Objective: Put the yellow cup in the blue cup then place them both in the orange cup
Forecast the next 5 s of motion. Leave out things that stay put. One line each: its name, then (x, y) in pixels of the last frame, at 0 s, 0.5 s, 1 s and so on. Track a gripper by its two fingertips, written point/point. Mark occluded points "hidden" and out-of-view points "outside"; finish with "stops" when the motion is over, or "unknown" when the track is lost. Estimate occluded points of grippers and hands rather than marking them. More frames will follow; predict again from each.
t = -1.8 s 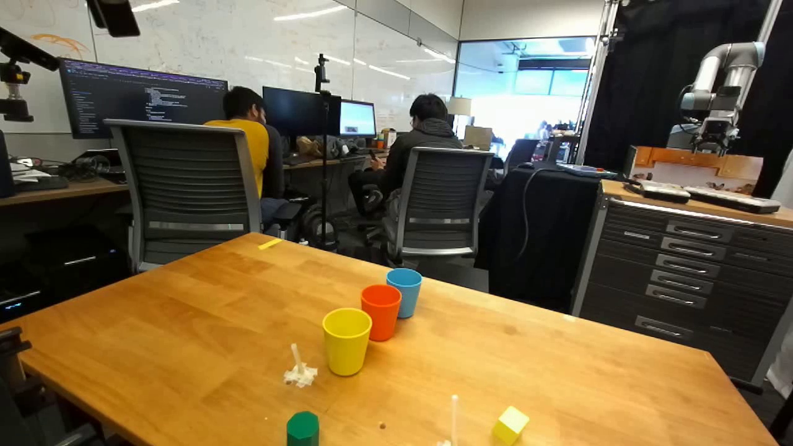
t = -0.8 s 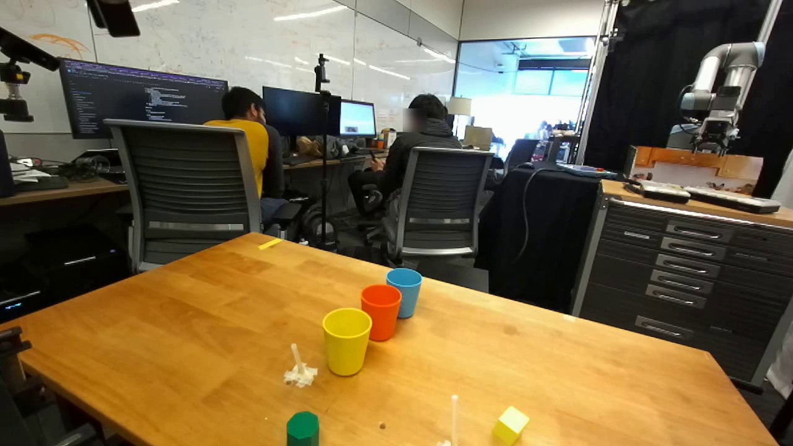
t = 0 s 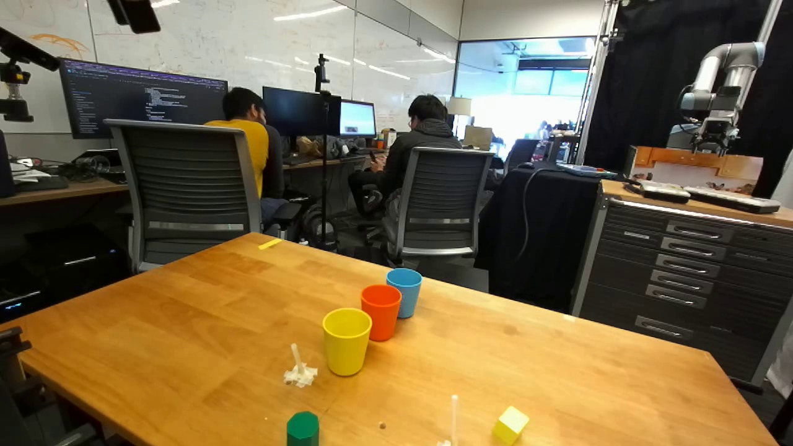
gripper: (151, 30)/(135, 24) (240, 55)/(229, 42) (304, 127)/(301, 100) (340, 191)/(339, 153) (364, 235)/(357, 194) (361, 280)/(348, 239) (366, 309)/(349, 269) (354, 334)/(338, 293) (369, 348)/(353, 304) (364, 370)/(349, 324) (362, 369)/(353, 340)

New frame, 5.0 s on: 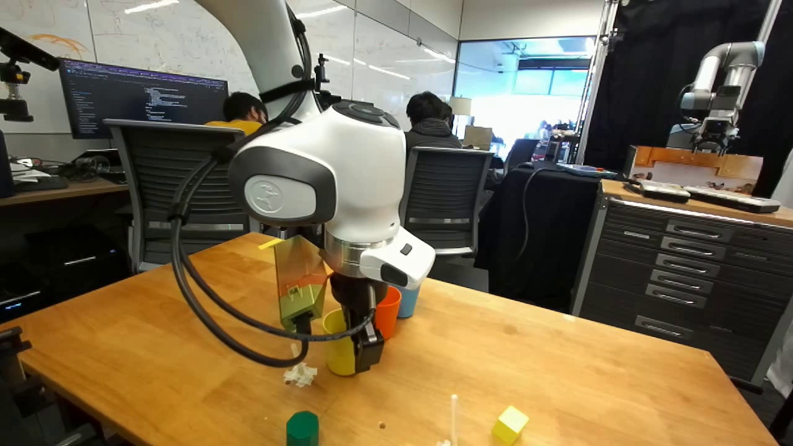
yellow cup: (347, 341) (351, 342) (349, 342) (345, 333) (328, 313) (348, 256) (374, 191) (387, 160) (410, 159) (437, 165) (432, 188)
gripper: (362, 369)/(353, 340) (359, 358)/(358, 355) (357, 359)/(356, 356) (352, 351)/(351, 349) (333, 331)/(332, 329) (359, 270)/(358, 268) (388, 199)/(386, 197) (395, 169)/(394, 167) (424, 153)/(423, 151) (459, 159)/(458, 158) (441, 198)/(439, 196)

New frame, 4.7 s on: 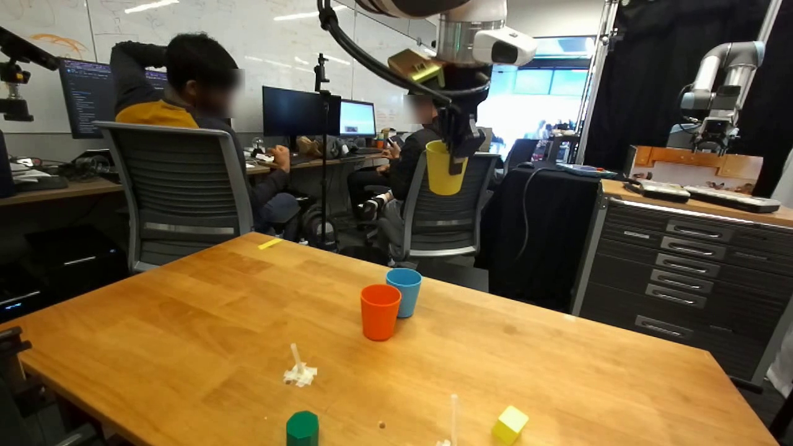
yellow cup: (446, 167) (426, 197) (415, 213) (409, 239) (409, 254) (405, 261) (405, 263) (405, 265) (405, 269) (404, 282) (404, 282)
gripper: (456, 174)/(455, 173) (435, 203)/(434, 202) (426, 217)/(424, 216) (420, 243)/(419, 242) (419, 260)/(418, 258) (417, 267)/(415, 266) (416, 270)/(415, 269) (416, 272)/(415, 271) (416, 274)/(414, 273) (421, 279)/(409, 269) (428, 279)/(404, 258)

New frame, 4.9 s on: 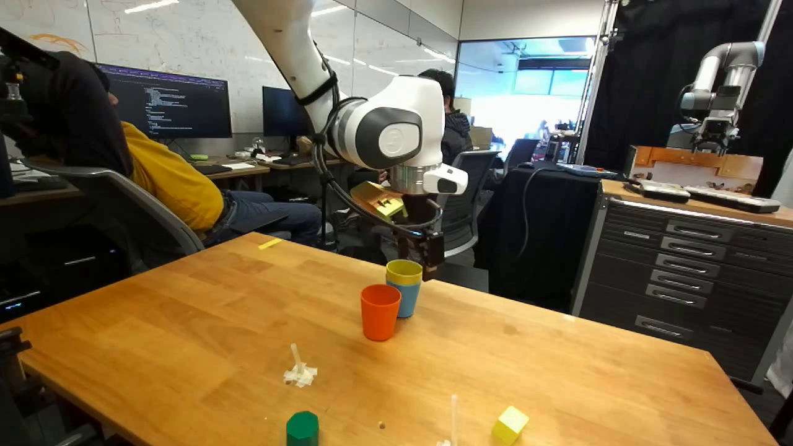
gripper: (427, 279)/(404, 259) (435, 274)/(410, 254) (435, 278)/(410, 257) (430, 286)/(407, 265) (429, 298)/(405, 275) (425, 296)/(408, 280) (415, 289)/(412, 287) (414, 285)/(412, 283) (416, 289)/(408, 282) (424, 295)/(403, 275) (420, 296)/(405, 282)

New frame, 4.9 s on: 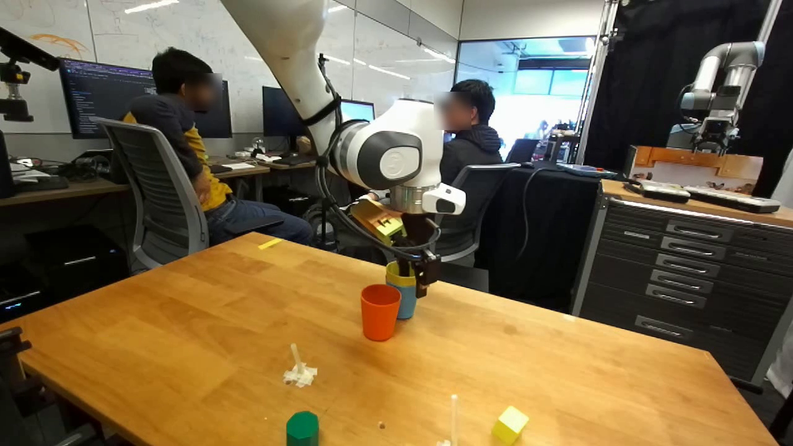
yellow cup: (403, 284) (402, 283) (402, 283) (411, 281) (419, 250) (414, 220) (398, 220) (384, 232) (388, 256) (382, 254) (381, 253)
blue cup: (403, 295) (402, 294) (402, 294) (411, 291) (420, 260) (414, 230) (397, 230) (383, 243) (387, 268) (381, 264) (380, 263)
gripper: (421, 296)/(404, 280) (414, 293)/(411, 290) (413, 292)/(411, 290) (423, 289)/(421, 288) (432, 259)/(430, 257) (427, 222)/(425, 221) (407, 220)/(405, 218) (395, 244)/(393, 242) (400, 266)/(398, 264) (383, 255)/(381, 253) (393, 260)/(391, 258)

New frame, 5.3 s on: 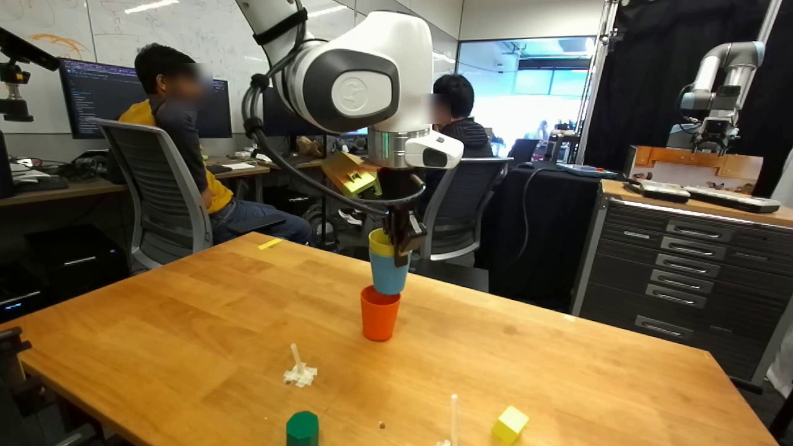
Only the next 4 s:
yellow cup: (389, 255) (386, 264) (387, 274) (389, 283) (390, 288) stops
blue cup: (389, 266) (386, 276) (386, 284) (386, 293) (388, 297) stops
gripper: (401, 265)/(399, 263) (398, 275)/(396, 273) (395, 285)/(393, 283) (398, 292)/(397, 289) (402, 296)/(400, 294) (403, 302)/(400, 299) (409, 305)/(396, 288) (418, 282)/(392, 258) (400, 268)/(362, 247)

